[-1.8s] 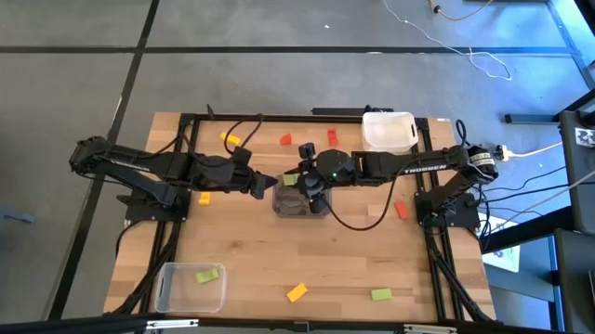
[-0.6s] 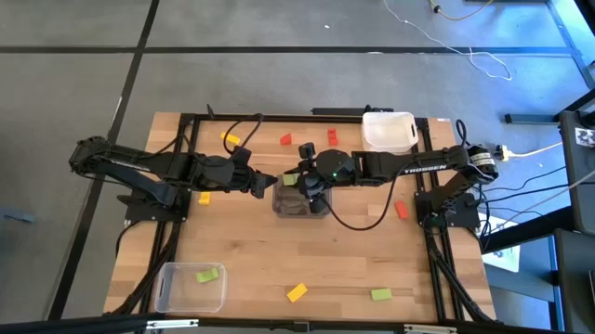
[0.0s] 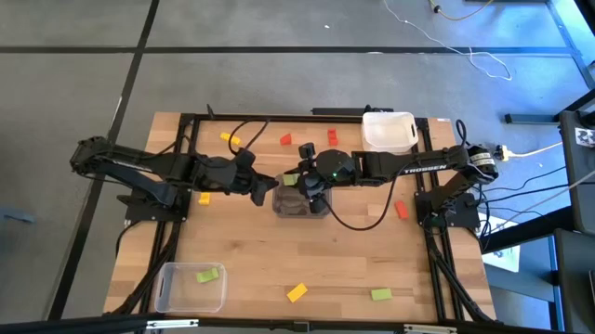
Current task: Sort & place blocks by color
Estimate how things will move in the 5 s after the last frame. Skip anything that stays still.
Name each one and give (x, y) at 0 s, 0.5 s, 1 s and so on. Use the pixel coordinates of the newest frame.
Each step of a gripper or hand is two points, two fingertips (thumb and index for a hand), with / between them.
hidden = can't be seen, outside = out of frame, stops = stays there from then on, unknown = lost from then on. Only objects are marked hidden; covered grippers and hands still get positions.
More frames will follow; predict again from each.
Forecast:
robot's left gripper: (276, 180)/(279, 183) (276, 182)/(279, 186) (276, 184)/(279, 188) (275, 198)/(278, 202) (267, 219)/(268, 223) (270, 211)/(270, 218) (270, 206)/(271, 217) (271, 204)/(271, 215) (272, 205)/(272, 216) (273, 203)/(274, 213) (276, 173)/(282, 179)

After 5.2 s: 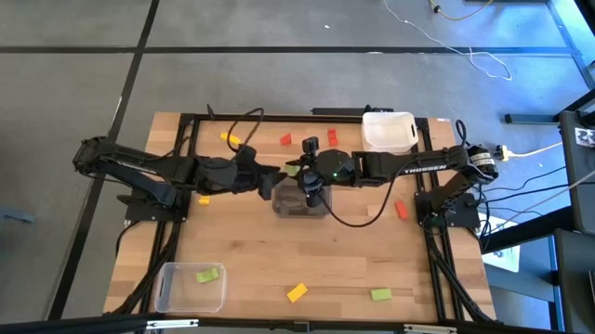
robot's left gripper: (281, 168)/(288, 174) (287, 169)/(295, 175) (285, 165)/(293, 170) (287, 163)/(295, 169) (288, 161)/(296, 166) (290, 163)/(298, 168) (292, 164)/(297, 167) stops

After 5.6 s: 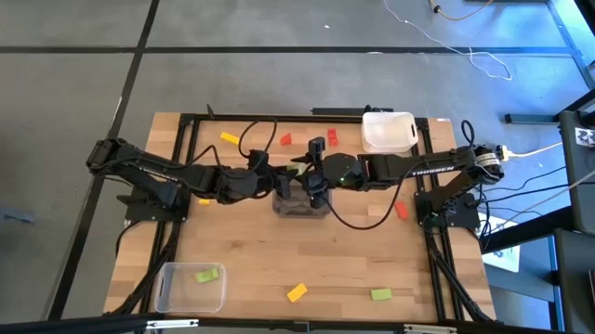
green block: (297, 169) (284, 178) (266, 195) hidden hidden hidden hidden (216, 303) stops
robot's left gripper: (293, 168)/(298, 171) (283, 160)/(288, 164) (264, 194)/(266, 200) (219, 247)/(222, 252) (203, 272)/(207, 278) (206, 281)/(210, 287) (206, 280)/(213, 288) (220, 266)/(228, 273) (226, 217)/(235, 222) (200, 203)/(212, 202) (197, 200)/(208, 198)
robot's right gripper: (293, 175)/(292, 159) (297, 173)/(297, 157) (316, 166)/(316, 149) (320, 157)/(320, 140) (319, 175)/(316, 158) (330, 192)/(321, 177) (331, 192)/(322, 178) (329, 183)/(323, 168) (330, 177)/(327, 162) stops

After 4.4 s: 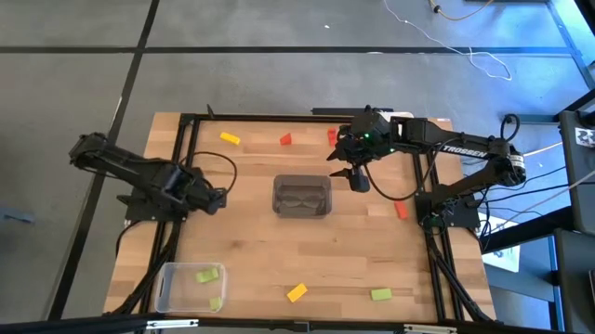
robot's left gripper: (199, 205)/(210, 205) (199, 201)/(211, 199) (200, 199)/(211, 197) (197, 198)/(208, 196) (213, 202)/(223, 199) (215, 188)/(226, 187) (216, 200)/(226, 205) (215, 206)/(225, 211) (216, 205)/(226, 211) (217, 207)/(226, 213) (223, 212)/(224, 214)

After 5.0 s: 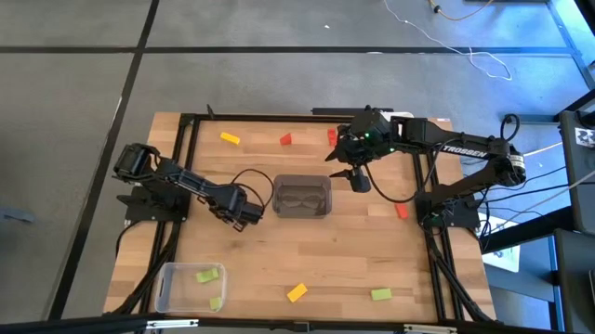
robot's left gripper: (223, 212)/(224, 214) (238, 211)/(239, 212) (248, 196)/(249, 197) (261, 169)/(262, 170) (290, 168)/(291, 170) (289, 195)/(289, 197) (291, 206)/(291, 208) (292, 204)/(292, 207) (292, 204)/(292, 207) (291, 203)/(292, 208) (284, 165)/(287, 170)
robot's right gripper: (330, 177)/(326, 162) (337, 183)/(332, 168) (342, 184)/(337, 169) (361, 170)/(358, 155) (369, 160)/(370, 146) (369, 164)/(368, 150) stops

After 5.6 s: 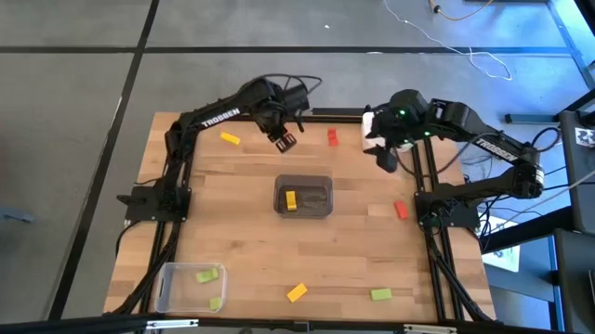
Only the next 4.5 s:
red arch block: (332, 137) (332, 137) hidden hidden hidden hidden hidden (386, 131) hidden hidden
human hand: outside outside outside (358, 318)/(360, 302) (361, 323)/(363, 310) (365, 327)/(368, 316) outside outside outside outside
robot's left gripper: (270, 131)/(274, 136) (262, 114)/(265, 119) (257, 106)/(260, 110) (257, 105)/(260, 110) (257, 105)/(260, 110) (265, 115)/(267, 120) (267, 114)/(269, 119) (268, 113)/(270, 118) (268, 113)/(270, 118) (272, 122)/(273, 126)
robot's right gripper: (363, 153)/(365, 139) (339, 151)/(338, 137) (339, 147)/(336, 135) (335, 147)/(332, 138) (335, 144)/(335, 143) (342, 137)/(342, 135) (371, 127)/(372, 125) (381, 135)/(382, 133) stops

